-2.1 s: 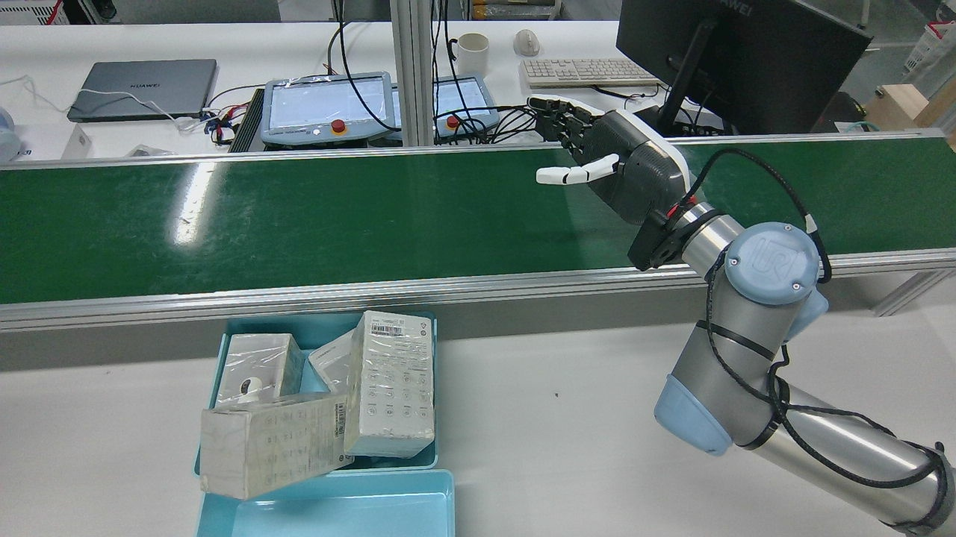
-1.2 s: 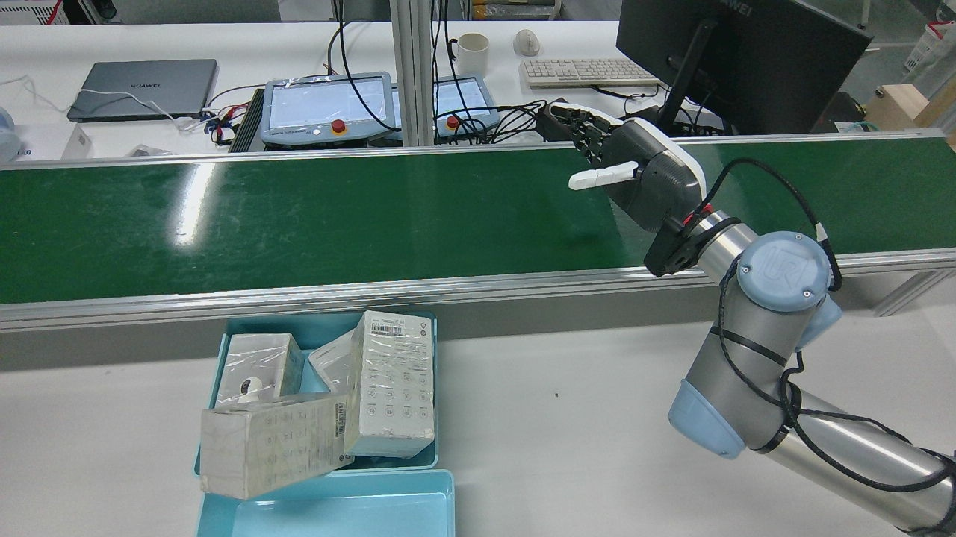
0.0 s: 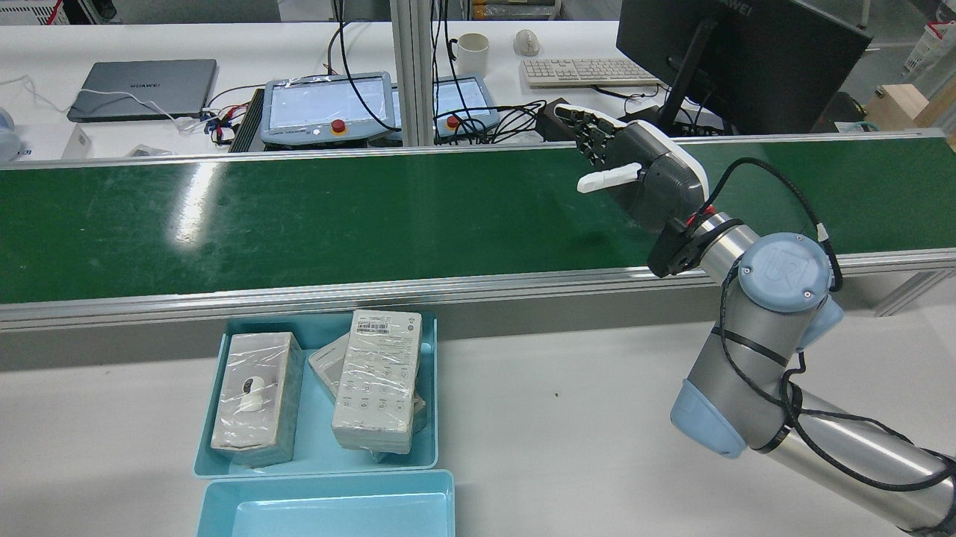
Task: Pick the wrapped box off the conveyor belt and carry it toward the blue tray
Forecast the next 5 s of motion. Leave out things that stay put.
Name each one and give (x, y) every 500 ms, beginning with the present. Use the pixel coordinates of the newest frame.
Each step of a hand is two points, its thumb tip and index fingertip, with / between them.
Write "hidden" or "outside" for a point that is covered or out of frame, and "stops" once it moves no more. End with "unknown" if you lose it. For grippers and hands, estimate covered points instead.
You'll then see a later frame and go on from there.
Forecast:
wrapped white camera box: hidden hidden (3, 209) (6, 202) (11, 189) (25, 181) (44, 178) (65, 176) (91, 174) (121, 173) (151, 171)
wrapped white box with barcode: (378, 382) (378, 382) (378, 382) (377, 382) (375, 382) (375, 382) (362, 378) (360, 373) (258, 367) (67, 359) hidden
long metal grabber tool: hidden (93, 443) (178, 412) (225, 409) (200, 439) (226, 462) (207, 465) (163, 413) (179, 418) hidden hidden

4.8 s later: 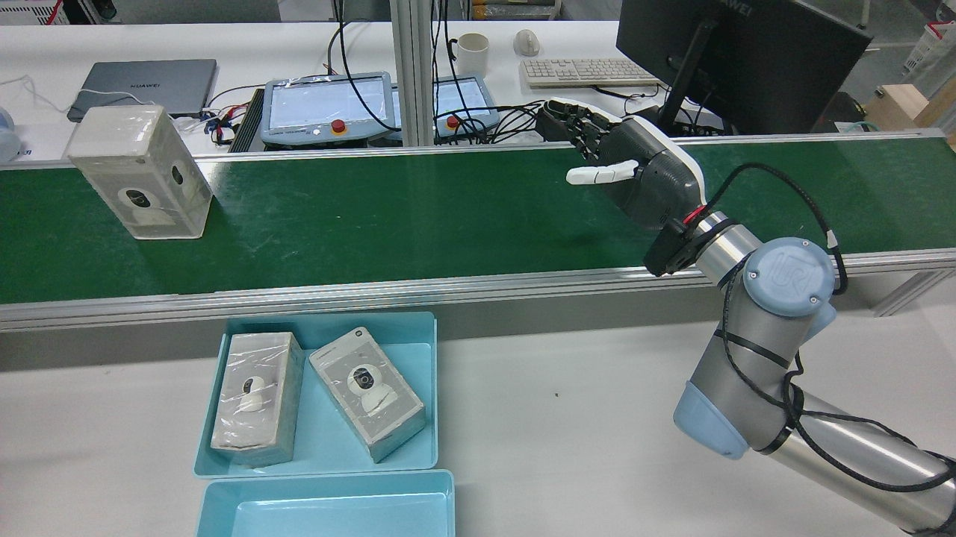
wrapped white camera box: (140, 172) (170, 171) (199, 170) (227, 169) (256, 168) (284, 167) (313, 166) (341, 165) (368, 163) (394, 161) (424, 160)
small wrapped camera box: (367, 394) (367, 394) (368, 393) (369, 392) (369, 392) (368, 392) (367, 392) (365, 392) (365, 392) (360, 389) (94, 388)
long metal grabber tool: hidden hidden (192, 418) (211, 403) (208, 396) (210, 393) (205, 411) (199, 429) (198, 398) (204, 383) hidden
black and white robot hand: (568, 176)/(547, 101) (571, 182)/(550, 107) (575, 187)/(554, 112) (578, 180)/(563, 110) (583, 171)/(574, 107) (586, 176)/(576, 109) (577, 171)/(566, 105) (567, 166)/(557, 102) (560, 167)/(549, 102) (561, 174)/(549, 107) (561, 178)/(549, 110)

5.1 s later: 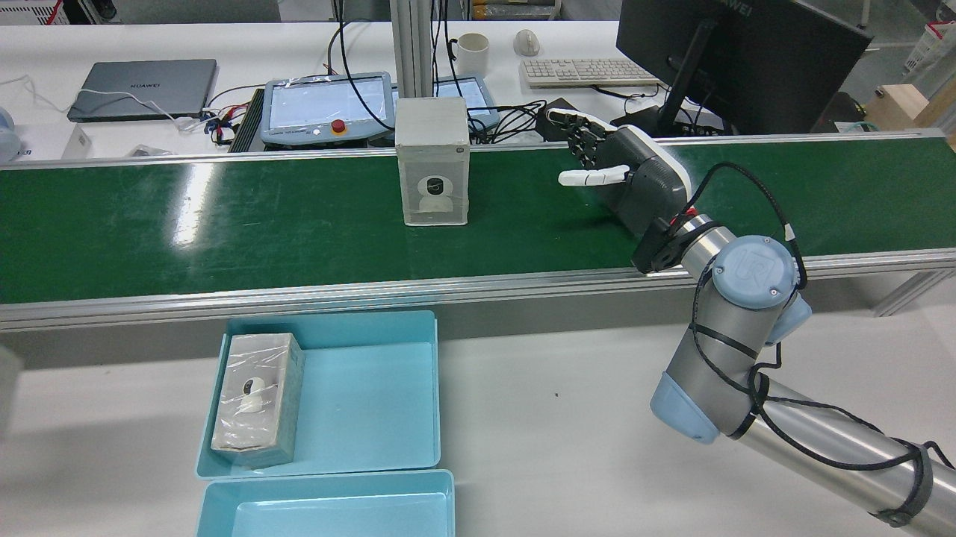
wrapped white camera box: (432, 160) (460, 159) (485, 158) (513, 157) (540, 157) (561, 156) (567, 145) (521, 125) (443, 149) (366, 212) (288, 274)
black and white robot hand: (560, 179)/(548, 110) (561, 174)/(550, 106) (562, 171)/(553, 104) (561, 173)/(552, 105) (559, 177)/(550, 108) (557, 179)/(549, 115) (562, 154)/(555, 106) (532, 112)/(519, 81) (461, 136)/(443, 98) (385, 211)/(364, 148) (309, 286)/(286, 198)

